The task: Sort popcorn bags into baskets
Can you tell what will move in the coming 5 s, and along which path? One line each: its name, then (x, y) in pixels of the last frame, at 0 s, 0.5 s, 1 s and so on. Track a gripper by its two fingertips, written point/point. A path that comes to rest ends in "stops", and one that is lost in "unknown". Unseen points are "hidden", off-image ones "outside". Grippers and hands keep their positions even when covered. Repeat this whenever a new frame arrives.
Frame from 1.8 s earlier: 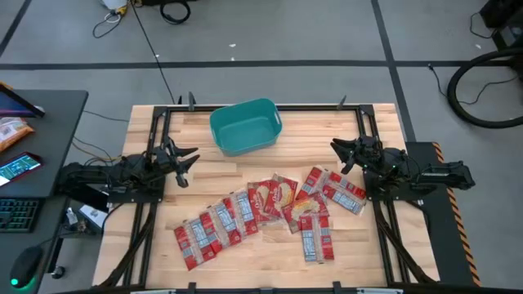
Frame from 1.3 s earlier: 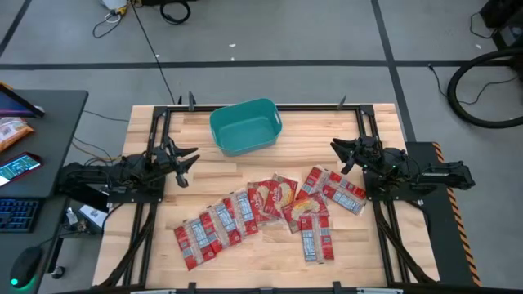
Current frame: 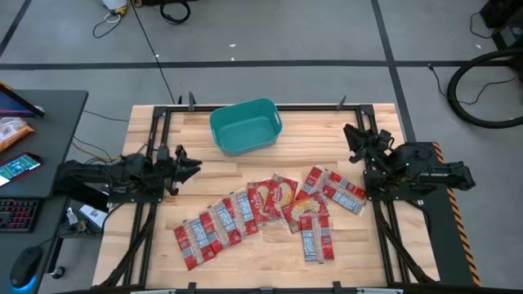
red popcorn bag: (220, 226) (220, 226) (220, 226) (220, 226) (220, 226) (220, 226) (222, 223) (225, 215) (243, 179) (250, 131) (246, 123)
robot's left gripper: (203, 163)/(202, 169) (220, 180)/(220, 185) (225, 202)/(223, 209) (215, 215)/(211, 227) (218, 221)/(212, 230) (221, 224)/(214, 232) (218, 227)/(216, 229) (219, 219)/(219, 219) (240, 181)/(240, 181) (244, 134)/(244, 134) (242, 124)/(242, 124)
robot's right gripper: (344, 128)/(346, 124) (330, 149)/(330, 144) (318, 157)/(318, 152) (305, 163)/(306, 157) (301, 164)/(302, 158) stops

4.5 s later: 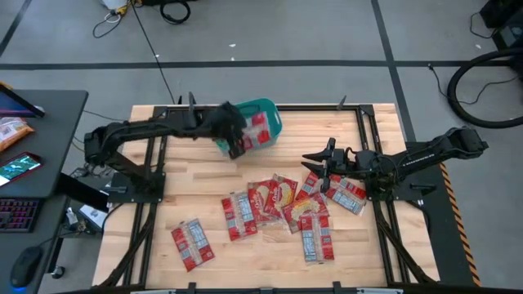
red popcorn bag: (239, 216) (239, 216) (239, 216) (239, 216) (239, 216) (239, 215) (239, 215) (242, 214) (243, 216) (247, 199) (247, 167)
robot's left gripper: (244, 134)/(244, 134) (242, 124)/(242, 124) (238, 127)/(241, 133) (251, 162)/(249, 169) (250, 195)/(245, 203) (235, 214)/(229, 220) (228, 209)/(222, 214) (231, 212)/(228, 215) (229, 212)/(229, 212) (236, 193)/(236, 193) (242, 160)/(242, 160)

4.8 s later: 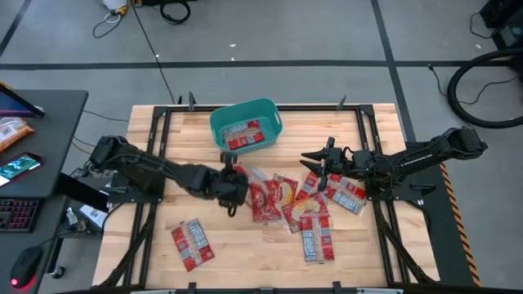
red popcorn bag: (248, 181) (246, 146) (246, 132) stops
red popcorn bag: (281, 195) (281, 195) (281, 195) (281, 195) (281, 195) (281, 195) (283, 196) (284, 199) (279, 199) (270, 187) (259, 163)
robot's left gripper: (241, 174)/(241, 174) (236, 142)/(236, 142) (230, 130)/(230, 130) (236, 128)/(238, 133) (260, 168)/(257, 175) (269, 194)/(265, 200) (271, 197)/(265, 200) (272, 204)/(271, 205) (273, 202)/(273, 202) (268, 187)/(268, 187) (259, 163)/(259, 163)
robot's right gripper: (300, 160)/(301, 154) (300, 160)/(301, 154) (300, 160)/(301, 154) (300, 160)/(301, 154) (300, 160)/(301, 154) (301, 167)/(301, 161) (306, 172)/(307, 165) stops

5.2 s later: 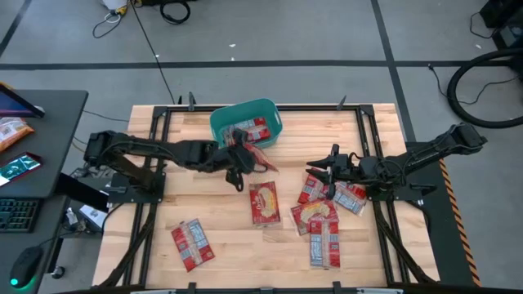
red popcorn bag: (255, 154) (251, 144) (246, 134) (243, 127) (243, 125) (247, 127) stops
robot's left gripper: (253, 153)/(253, 153) (241, 134)/(241, 134) (238, 129)/(238, 129) (230, 123)/(230, 123) (231, 114)/(231, 115) (242, 117)/(245, 123) (255, 172)/(252, 179) (254, 192)/(246, 200) (257, 200)/(248, 206) (259, 201)/(251, 206) (256, 203)/(254, 204)

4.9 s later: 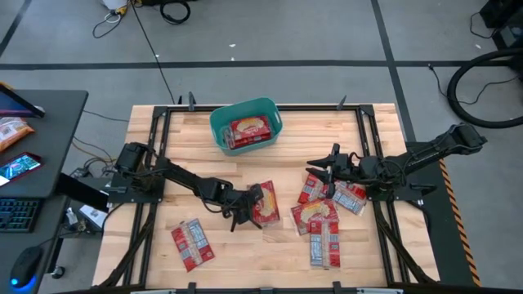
red popcorn bag: (193, 245) (193, 245) (193, 245) (193, 245) (193, 245) (193, 245) (193, 245) (193, 242) (194, 239) (199, 227) (202, 219)
red popcorn bag: (264, 203) (260, 169) (255, 138) (249, 125) stops
robot's left gripper: (256, 203)/(252, 205) (258, 187)/(258, 187) (243, 141)/(244, 142) (240, 122)/(241, 124) (246, 124)/(248, 131) (237, 195)/(235, 202) (208, 227)/(207, 235) (193, 238)/(194, 246) (195, 234)/(195, 242) (214, 206)/(214, 214) (192, 204)/(190, 211)
robot's right gripper: (306, 168)/(307, 162) (305, 169)/(306, 163) (305, 169)/(306, 163) (305, 168)/(306, 162) (305, 169)/(306, 162) (305, 167)/(307, 161) (311, 151)/(313, 144) (312, 140)/(315, 133) (311, 141)/(314, 134) (307, 144)/(309, 138) (305, 151)/(306, 145)

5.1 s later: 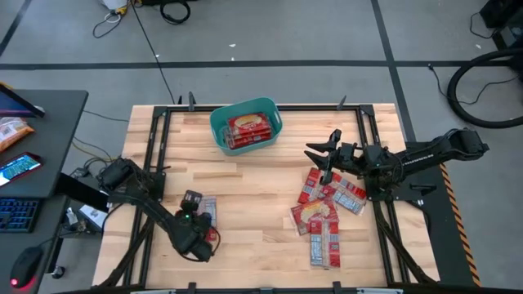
robot's left gripper: (189, 203)/(186, 210) (184, 203)/(180, 210) (186, 203)/(185, 210) (187, 210)/(184, 215) (187, 209)/(183, 215) (188, 208)/(182, 217) (190, 212)/(184, 221) (193, 212)/(186, 218) (191, 217)/(190, 218) (193, 218)/(193, 218) (203, 214)/(203, 214)

